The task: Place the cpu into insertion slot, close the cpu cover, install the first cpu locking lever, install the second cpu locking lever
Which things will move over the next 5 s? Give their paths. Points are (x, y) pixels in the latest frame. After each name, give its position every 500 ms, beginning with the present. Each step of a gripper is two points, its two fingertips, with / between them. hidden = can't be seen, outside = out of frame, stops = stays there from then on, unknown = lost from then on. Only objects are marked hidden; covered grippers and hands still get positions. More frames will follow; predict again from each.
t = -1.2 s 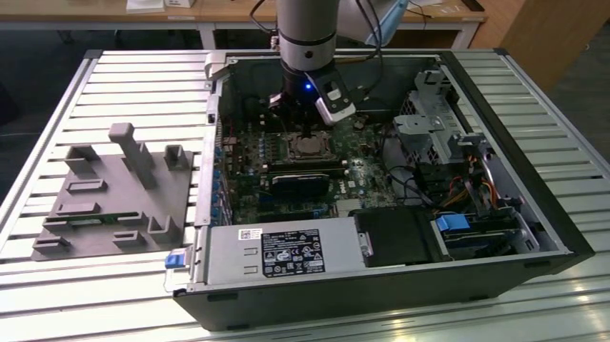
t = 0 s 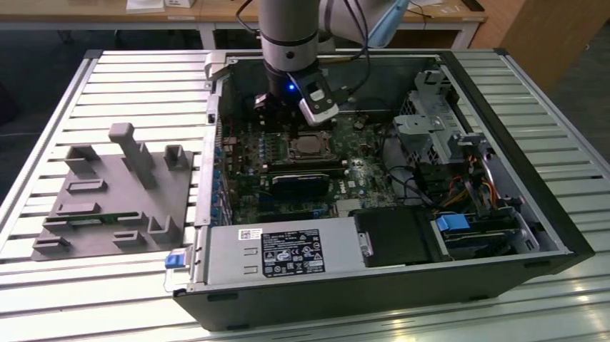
gripper: (296, 139)/(296, 139) (291, 140)/(291, 140) (284, 140)/(284, 140) (283, 140)/(283, 140) (283, 136)/(283, 136) (283, 132)/(283, 132) (281, 130)/(281, 130) (278, 127)/(277, 127) (275, 123)/(274, 123) (273, 119)/(272, 119) (272, 118)/(272, 118)

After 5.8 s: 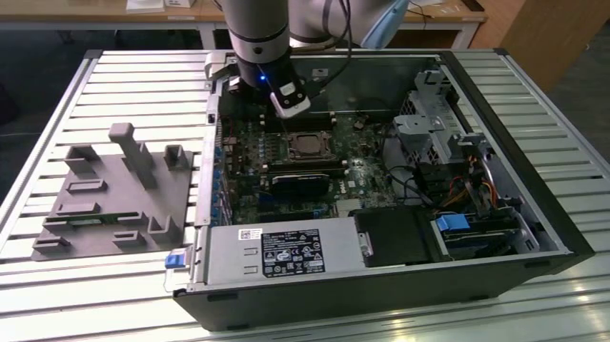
metal cpu locking lever: (282, 119) (286, 118) (290, 119) (295, 121) (300, 123) (304, 124) stops
gripper: (273, 118)/(273, 118) (279, 118)/(278, 118) (287, 118)/(286, 118) (295, 118)/(294, 118) (300, 117)/(299, 117) (300, 117)/(299, 117) (303, 118)/(303, 118) (305, 120)/(305, 120) (306, 122)/(306, 122) stops

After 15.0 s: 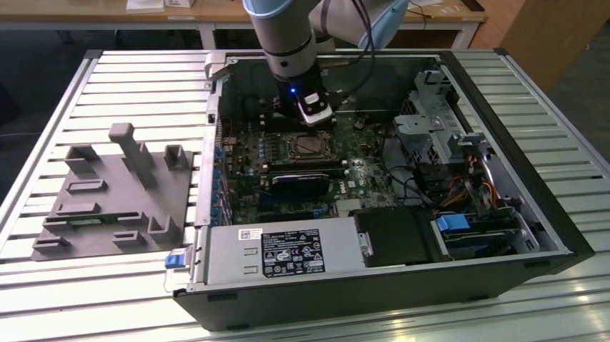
gripper: (314, 134)/(313, 134) (314, 131)/(314, 131) (314, 130)/(314, 130) (313, 130)/(313, 130) (310, 132)/(309, 132) (310, 134)/(310, 134) (310, 137)/(310, 137) (310, 139)/(310, 139) (310, 143)/(310, 143) (311, 146)/(310, 146) (311, 149)/(311, 149)

